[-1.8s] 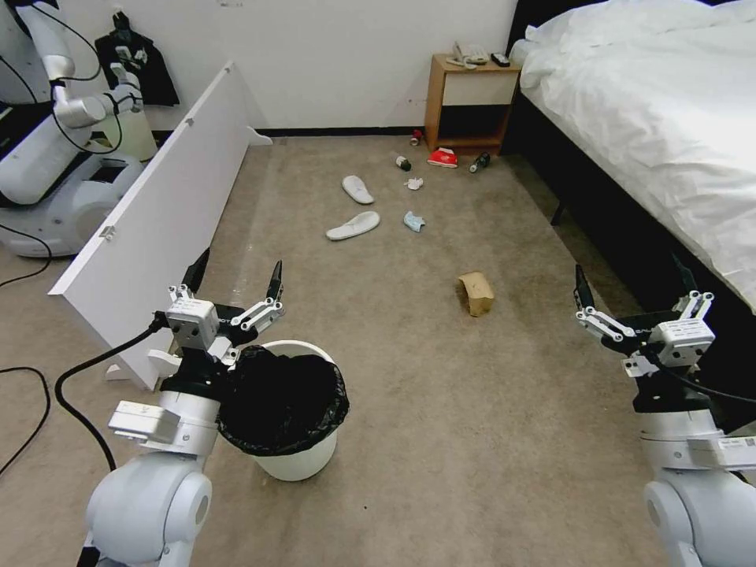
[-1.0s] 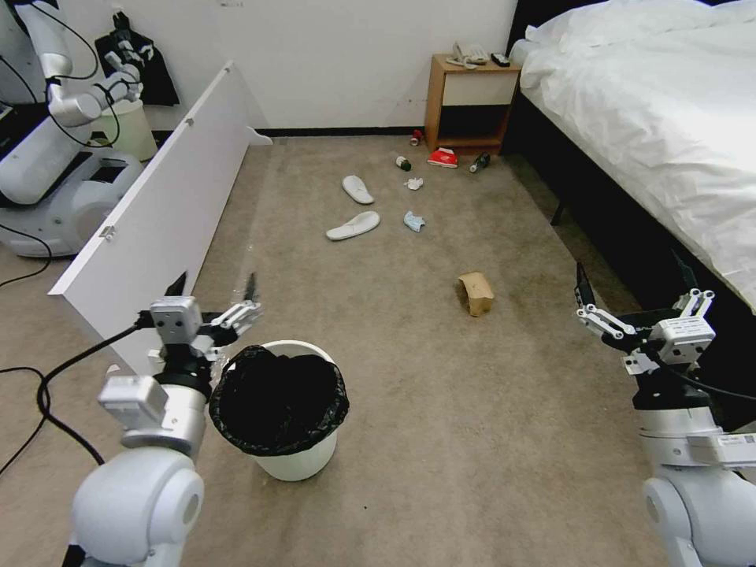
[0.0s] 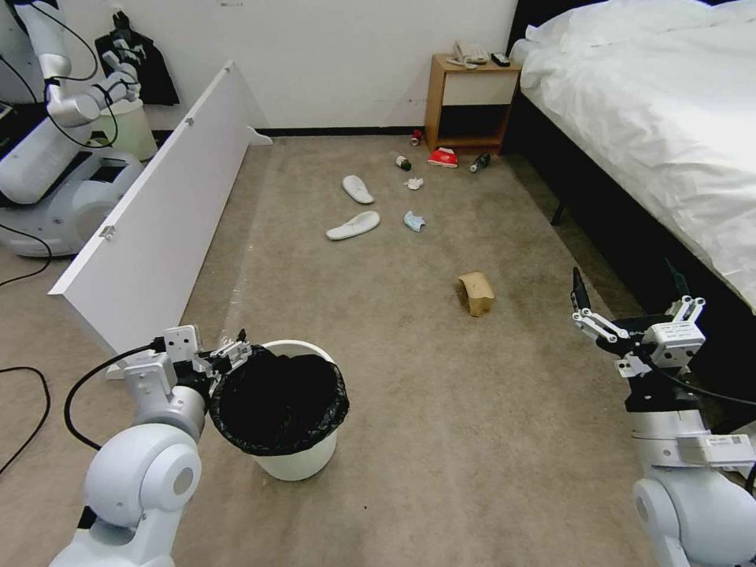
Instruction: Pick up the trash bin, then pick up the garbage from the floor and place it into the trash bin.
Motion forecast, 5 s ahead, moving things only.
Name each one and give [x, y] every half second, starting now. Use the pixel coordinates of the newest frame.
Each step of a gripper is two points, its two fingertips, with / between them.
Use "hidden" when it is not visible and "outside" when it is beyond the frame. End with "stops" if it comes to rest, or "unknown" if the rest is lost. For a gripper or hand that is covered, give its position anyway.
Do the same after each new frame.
white trash bin with black liner: [282, 410] [282, 410] [282, 410] [282, 410] [282, 410] [282, 410] [282, 410] [287, 405] [296, 396] [303, 387] [307, 374]
robot's left gripper: [186, 343]/[244, 333] [192, 352]/[246, 342] [193, 364]/[246, 354] [196, 376]/[248, 367] [199, 384]/[249, 375] [202, 389]/[251, 379] [208, 390]/[249, 383] [224, 387]/[236, 385] [230, 386]/[234, 385] [248, 375]/[251, 375] [245, 354]/[248, 354]
robot's right gripper: [662, 262]/[577, 273] [661, 262]/[577, 273] [660, 262]/[576, 272] [661, 262]/[577, 271] [661, 260]/[577, 269] [661, 257]/[578, 266] [661, 256]/[577, 265] [660, 255]/[577, 264] [661, 253]/[578, 263] [662, 254]/[579, 263] [679, 261]/[596, 263]

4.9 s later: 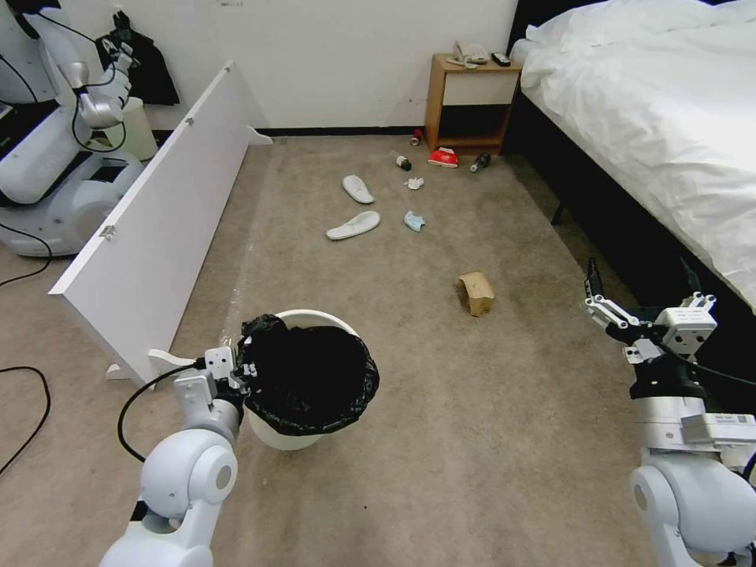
white trash bin with black liner: [307, 378] [306, 360] [309, 350] [314, 349] stops
brown paper bag: [476, 294] [476, 294] [476, 294] [477, 297] [482, 309] [488, 323] [490, 333] [494, 346] [501, 363] [508, 383] [517, 409]
robot's left gripper: [247, 359]/[250, 358] [241, 339]/[244, 338] [241, 330]/[244, 329] [249, 332]/[251, 332] stops
robot's right gripper: [676, 260]/[593, 263] [677, 272]/[601, 270] [666, 283]/[595, 280] [659, 286]/[590, 285] stops

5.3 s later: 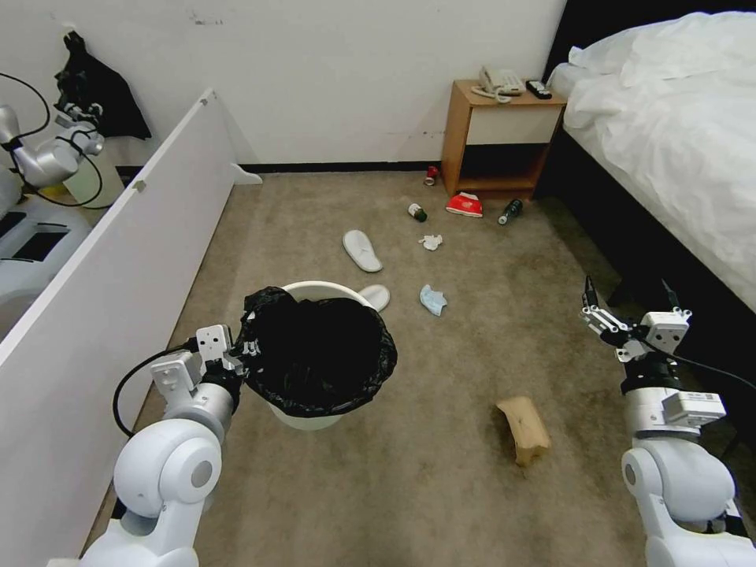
brown paper bag: [524, 429] [533, 454] [536, 461] stops
robot's left gripper: [252, 335]/[255, 334] [254, 336]/[256, 335] [254, 336]/[256, 335] [253, 335]/[256, 334] [252, 334]/[255, 334] [252, 336]/[255, 335] [254, 339]/[256, 338] [255, 342]/[258, 341] [256, 345]/[259, 344] stops
robot's right gripper: [660, 282]/[590, 280] [660, 282]/[590, 280] [665, 278]/[594, 276] [660, 274]/[591, 276] [659, 325]/[595, 325] [645, 331]/[583, 336] [611, 349]/[555, 365] [596, 367]/[543, 386] [582, 382]/[533, 404] [540, 396]/[500, 422] [538, 419]/[499, 441]

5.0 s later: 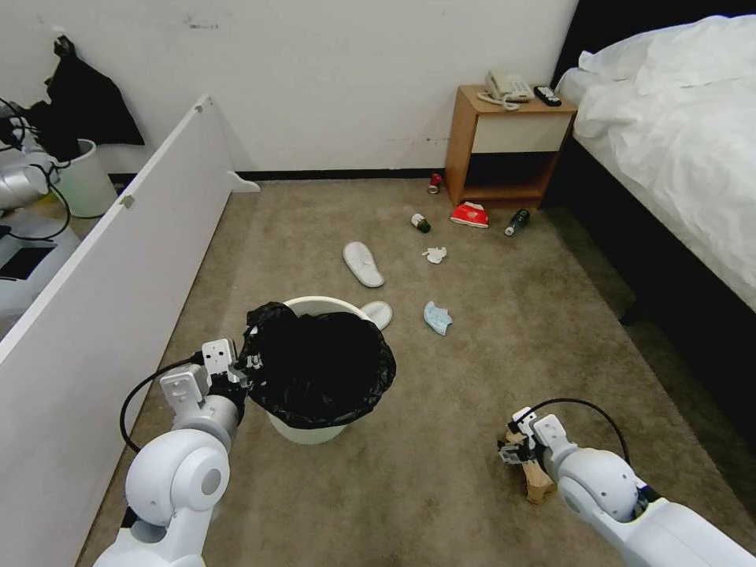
white trash bin with black liner: [318, 369] [320, 369] [321, 367] [321, 366] [321, 365] [321, 365] [321, 365] [322, 364] [323, 364] [337, 374] [355, 387]
brown paper bag: [536, 463] [536, 463] [536, 463] [536, 463] [535, 464] [537, 463] [545, 440] [557, 403] [569, 366] [558, 308] [536, 258]
robot's left gripper: [254, 350]/[257, 349] [257, 349]/[260, 348] [257, 346]/[260, 346] [258, 346]/[261, 346] [258, 345]/[261, 344] [258, 345]/[261, 344] [257, 347]/[260, 346] [257, 346]/[260, 345] [260, 344]/[263, 344] [271, 350]/[274, 349] [292, 366]/[295, 365]
robot's right gripper: [538, 419]/[499, 441] [541, 422]/[503, 442] [540, 432]/[503, 453] [545, 439]/[508, 460] [537, 442]/[511, 457] [526, 444]/[519, 447] [525, 441]/[524, 441] [534, 416]/[534, 416] [566, 352]/[565, 352] [570, 293]/[569, 293] [537, 240]/[536, 241]

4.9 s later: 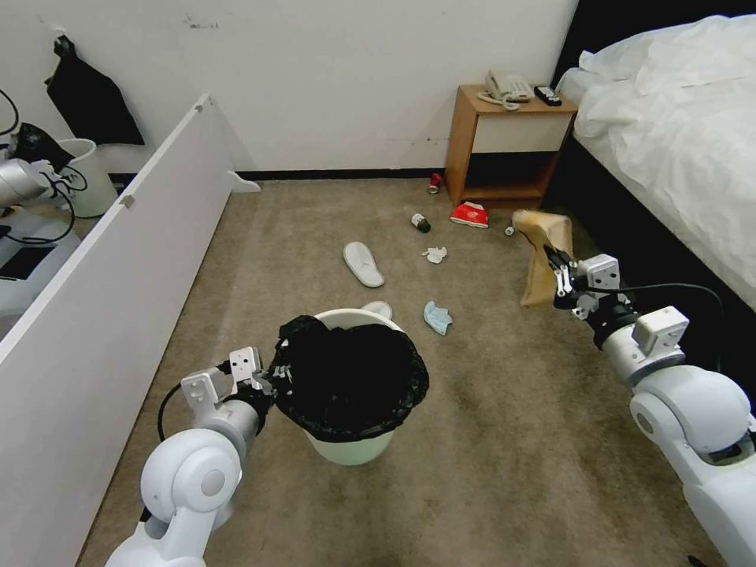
white trash bin with black liner: [351, 385] [374, 393] [397, 401] [418, 399] [435, 394] [439, 392] [436, 390] [428, 382] [402, 373] [366, 363] [341, 358]
brown paper bag: [545, 256] [501, 263] [458, 269] [445, 281] [441, 294] [437, 324] [426, 385] [420, 387] [397, 382] [363, 372] [340, 367]
robot's left gripper: [288, 363]/[290, 362] [311, 371]/[313, 371] [341, 372]/[343, 371] [358, 365]/[360, 364] [379, 358]/[381, 357] [382, 355]/[384, 354] [380, 356]/[383, 355] [375, 352]/[377, 352] [341, 339]/[343, 338] [306, 332]/[308, 331] [274, 339]/[276, 338]
robot's right gripper: [547, 247]/[546, 247] [492, 240]/[492, 240] [466, 264]/[466, 265] [453, 284]/[453, 285] [453, 289]/[452, 289] [451, 306]/[451, 306] [461, 285]/[442, 310] [479, 264]/[440, 315] [544, 197]/[486, 239] [603, 214]/[538, 232] [600, 268]/[540, 277]

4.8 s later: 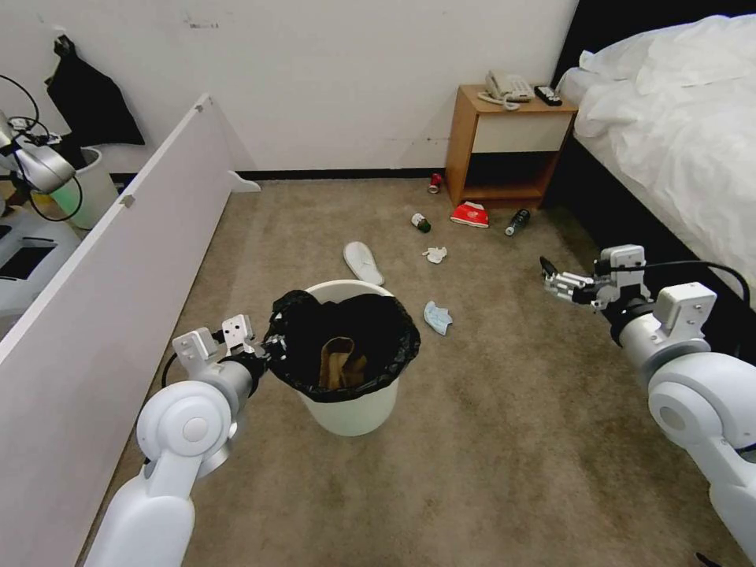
brown paper bag: [343, 366] [336, 368] [329, 370] [326, 370] [328, 366] [330, 365] stops
robot's left gripper: [283, 336]/[285, 335] [268, 341]/[271, 340] [267, 343]/[269, 342] [266, 341]/[269, 340] [268, 338]/[270, 337] [269, 337]/[271, 336] stops
robot's right gripper: [606, 247]/[544, 257] [587, 298]/[531, 304] [585, 317]/[530, 323] [579, 314]/[525, 321] [577, 308]/[523, 315] [576, 305]/[523, 313] stops

